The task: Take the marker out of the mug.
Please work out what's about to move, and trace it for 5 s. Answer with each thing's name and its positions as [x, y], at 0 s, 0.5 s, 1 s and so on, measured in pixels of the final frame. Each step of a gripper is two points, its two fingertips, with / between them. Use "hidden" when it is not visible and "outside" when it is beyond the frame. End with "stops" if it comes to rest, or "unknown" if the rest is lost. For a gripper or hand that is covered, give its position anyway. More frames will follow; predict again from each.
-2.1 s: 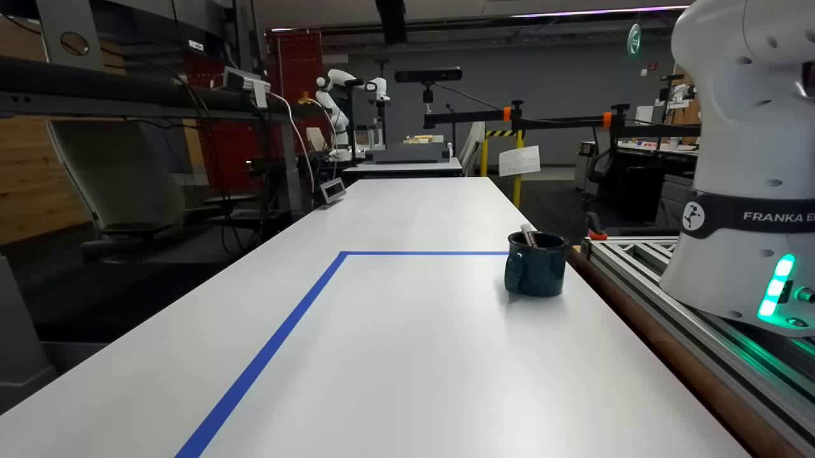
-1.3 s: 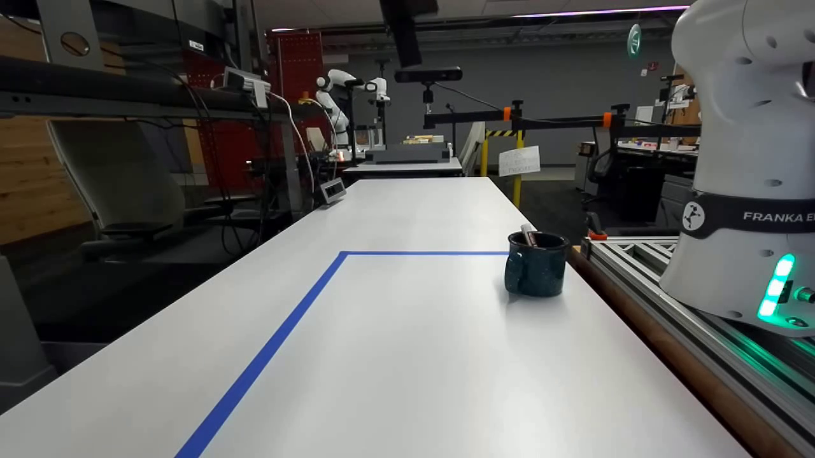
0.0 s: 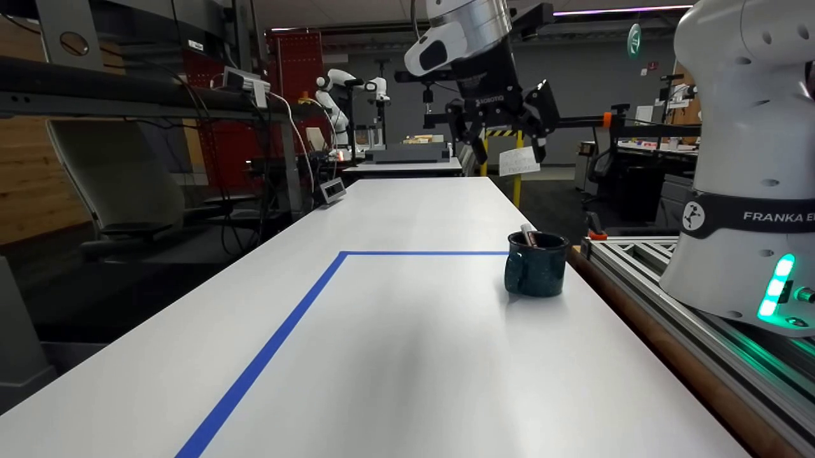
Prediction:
gripper: [483, 161]/[537, 159] [483, 165]/[538, 161] [471, 165]/[524, 159] [452, 188]/[505, 182] [463, 202]/[515, 194] [474, 200]/[525, 191] [480, 205]/[529, 196] [492, 212]/[539, 202] [510, 219]/[555, 211] [519, 225]/[562, 218] [522, 226]/[563, 221]

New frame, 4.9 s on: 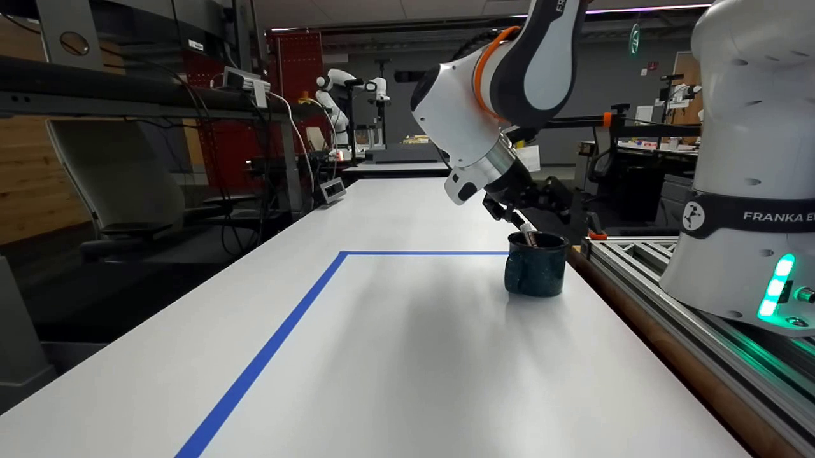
gripper: [522, 227]/[564, 221] [520, 225]/[561, 220] [521, 223]/[554, 220] [514, 218]/[547, 216] [510, 219]/[544, 216] [511, 222]/[541, 220] [512, 230]/[538, 229] stops

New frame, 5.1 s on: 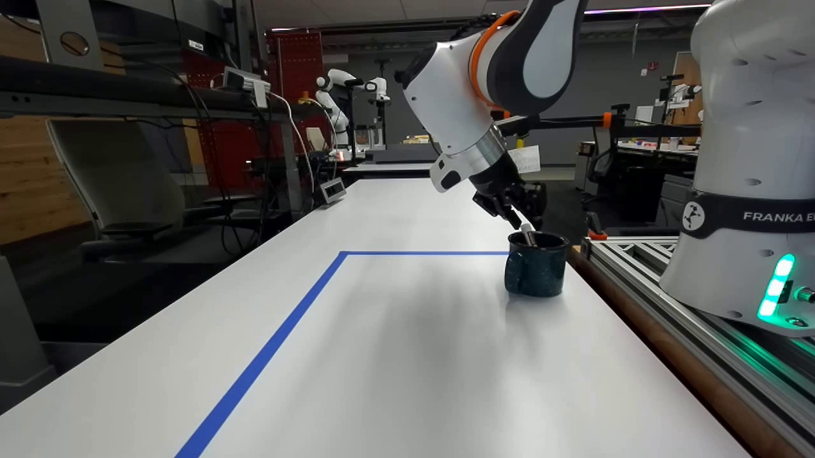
red-capped marker: [536, 253] [536, 253] [536, 253] [530, 256] [525, 253] [522, 242] [522, 219] [537, 186] [506, 173] [455, 189] [441, 228]
gripper: [517, 226]/[537, 226] [518, 227]/[537, 227] [519, 227]/[537, 228] [524, 227]/[534, 227] [522, 226]/[532, 226] [516, 216]/[526, 215] [516, 192]/[527, 190] [533, 160]/[544, 157] [510, 148]/[520, 147] [464, 160]/[473, 161] [437, 199]/[447, 202]

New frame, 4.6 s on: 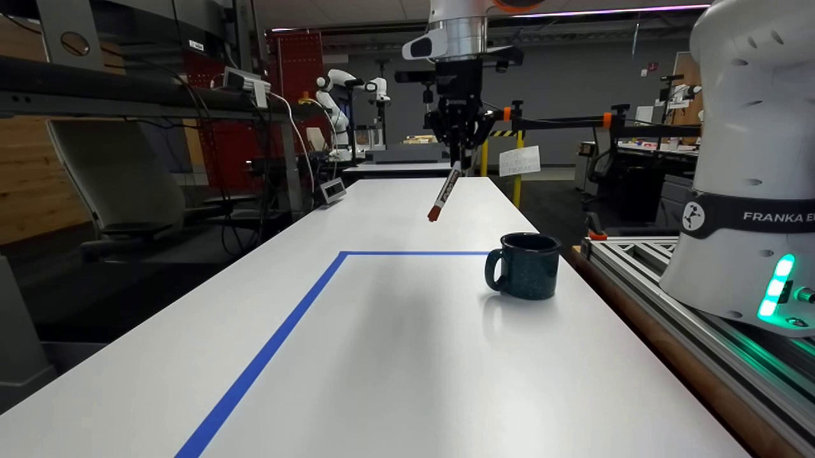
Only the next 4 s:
red-capped marker: [444, 192] [440, 237] [436, 282] [448, 291] [445, 295] [432, 292] [414, 288] [397, 283] [386, 280]
gripper: [456, 166]/[465, 167] [436, 209]/[445, 212] [445, 254]/[455, 257] [458, 266]/[469, 268] [446, 259]/[471, 262] [448, 222]/[492, 224] [458, 186]/[495, 192] [467, 171]/[491, 181] [474, 170]/[494, 182]

